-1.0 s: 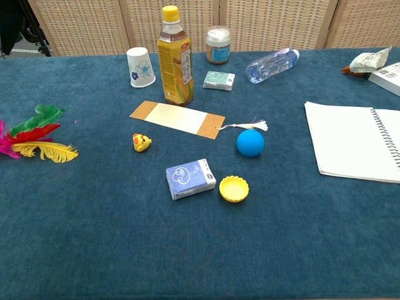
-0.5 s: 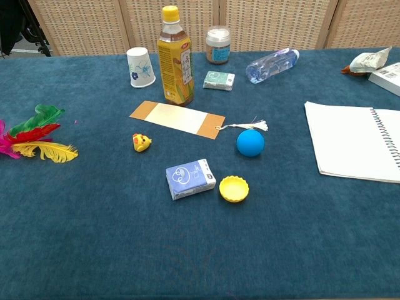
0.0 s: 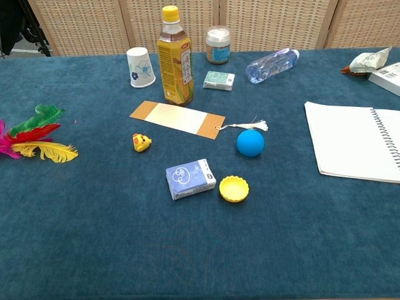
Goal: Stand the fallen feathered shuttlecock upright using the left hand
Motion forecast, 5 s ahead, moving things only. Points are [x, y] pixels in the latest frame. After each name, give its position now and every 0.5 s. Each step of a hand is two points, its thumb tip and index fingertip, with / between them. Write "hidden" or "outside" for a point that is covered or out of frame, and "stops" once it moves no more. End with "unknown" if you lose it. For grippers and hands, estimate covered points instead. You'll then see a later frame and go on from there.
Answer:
colorful feathered shuttlecock: [28, 137] [28, 137] [28, 137] [28, 137] [28, 137] [28, 137] [28, 137] [28, 137] [28, 134] [29, 126] [64, 97]
left robot hand: outside outside [0, 116]/[1, 90] [20, 126]/[35, 102] [35, 134]/[47, 113] [45, 132]/[56, 114] [49, 135]/[54, 122] [47, 131]/[49, 123] [46, 126]/[45, 122] [44, 109]/[42, 105] [39, 62]/[39, 58]

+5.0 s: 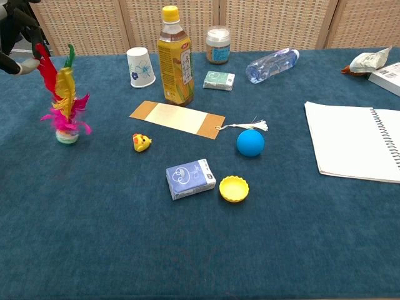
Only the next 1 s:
colorful feathered shuttlecock: [64, 97] [59, 101] [52, 101]
left robot hand: [39, 62]/[39, 58] [30, 81]/[28, 76] [18, 80]/[13, 75]

